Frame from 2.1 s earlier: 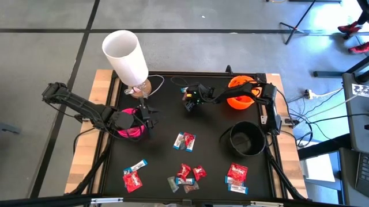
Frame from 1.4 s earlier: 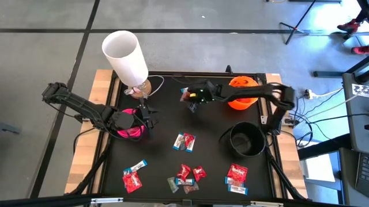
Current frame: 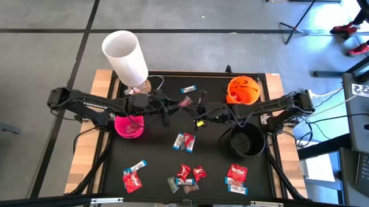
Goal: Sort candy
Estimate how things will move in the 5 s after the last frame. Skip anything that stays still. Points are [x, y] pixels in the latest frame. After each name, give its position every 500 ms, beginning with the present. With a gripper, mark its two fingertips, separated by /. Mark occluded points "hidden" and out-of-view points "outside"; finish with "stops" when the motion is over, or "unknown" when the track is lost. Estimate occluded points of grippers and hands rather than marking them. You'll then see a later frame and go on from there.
pink candy packet: [185, 102] [179, 102] [173, 101] [160, 103] [130, 114] [134, 126] stops
blue and white candy bar: [189, 89] [189, 89] [189, 89] [189, 89] [189, 89] [189, 89] [189, 89] [189, 89] [188, 89] [188, 92] [188, 103]
left gripper: [184, 101]/[183, 108] [178, 102]/[177, 106] [172, 102]/[172, 105] [159, 104]/[160, 106] [128, 110]/[128, 114] [130, 108]/[128, 119] [144, 104]/[142, 112] [151, 105]/[150, 113] [153, 108]/[154, 115] stops
right gripper: [186, 104]/[184, 106] [187, 104]/[185, 109] [188, 104]/[185, 112] [189, 104]/[186, 114] [191, 104]/[187, 114] [192, 103]/[189, 113] [193, 94]/[191, 104] [193, 85]/[192, 94] [191, 86]/[192, 92] [192, 91]/[192, 93] [193, 103]/[192, 106]

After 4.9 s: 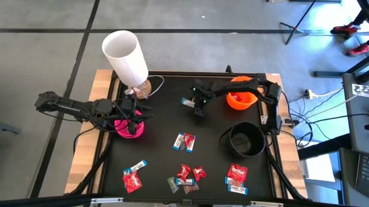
blue and white candy bar: [189, 103] [188, 105] [187, 106] [189, 110] [190, 114] [211, 136] [231, 136] hidden [240, 147] stops
right gripper: [193, 103]/[193, 105] [190, 105]/[190, 107] [191, 105]/[190, 108] [193, 108]/[193, 110] [194, 112]/[195, 114] [217, 133]/[218, 135] [237, 135]/[238, 137] [238, 138]/[241, 141] [233, 129]/[237, 137] [225, 115]/[225, 125] [218, 110]/[216, 121]

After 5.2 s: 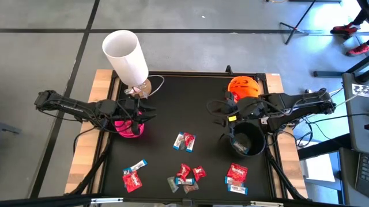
blue and white candy bar: [240, 147] [240, 147] hidden [240, 147] [240, 146] [238, 143] [234, 135] [234, 133] hidden hidden [234, 137]
black bucket: [246, 139] [246, 139] [246, 139] [246, 139] [246, 139] [244, 135] [240, 128] stops
left gripper: [156, 108]/[157, 115] [156, 108]/[157, 115] [156, 110]/[157, 117] [156, 109]/[156, 116] [156, 109]/[156, 116] [156, 109]/[156, 116] [156, 108]/[157, 116] [156, 108]/[157, 116] [159, 112]/[160, 119] [161, 120]/[162, 126] [160, 126]/[161, 133]
right gripper: [216, 110]/[213, 121] [215, 111]/[213, 122] [224, 141]/[227, 153] [237, 148]/[240, 159] [242, 148]/[244, 158] [241, 145]/[242, 154] [234, 139]/[235, 147] [230, 138]/[231, 146] [215, 139]/[216, 150] [202, 134]/[204, 145] [196, 129]/[199, 139]

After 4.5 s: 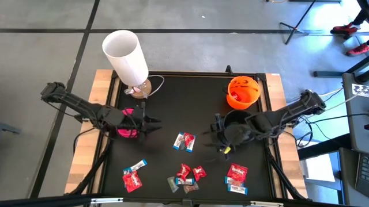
left gripper: [161, 121]/[162, 127] [160, 126]/[160, 133] [160, 133]/[159, 140] [155, 142]/[152, 148] [137, 156]/[131, 159] [127, 151]/[121, 154] [129, 157]/[122, 161] [133, 168]/[124, 173] [137, 175]/[127, 181] [136, 175]/[127, 181] [134, 177]/[129, 180]
right gripper: [201, 134]/[204, 145] [196, 129]/[198, 139] [190, 129]/[193, 140] [186, 130]/[190, 141] stops

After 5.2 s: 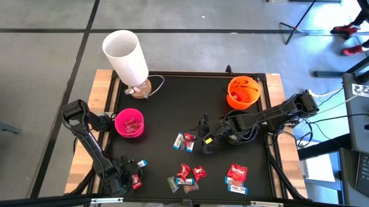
red candy packet: [133, 181] [137, 179] [141, 177] [150, 165] [166, 147] stops
left gripper: [133, 177]/[130, 179] [136, 176]/[134, 178] [140, 174]/[137, 177] [147, 166]/[146, 168] [161, 145]/[162, 148] [163, 144]/[165, 146] [165, 142]/[167, 144] [164, 143]/[168, 145] stops
right gripper: [186, 130]/[189, 141] [186, 130]/[189, 141] [186, 129]/[189, 140] [185, 129]/[188, 141] [182, 126]/[182, 137] [182, 125]/[183, 135] [183, 124]/[184, 134] [183, 125]/[184, 135] stops

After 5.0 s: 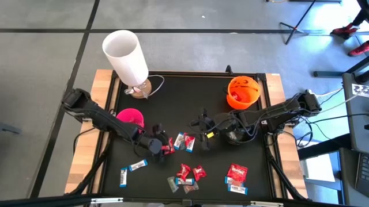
red candy packet: [167, 146] [166, 146] [166, 146] [167, 145] [167, 143] [170, 140] [174, 137] [176, 134] [177, 136] [178, 138] [179, 139]
left gripper: [164, 141]/[168, 148] [165, 142]/[167, 147] [165, 144]/[167, 147] [165, 144]/[166, 146] [164, 143]/[166, 145] [167, 141]/[168, 143] [171, 138]/[172, 140] [174, 136]/[174, 139] [174, 138]/[174, 141] [175, 140]/[174, 143] [175, 142]/[175, 144]

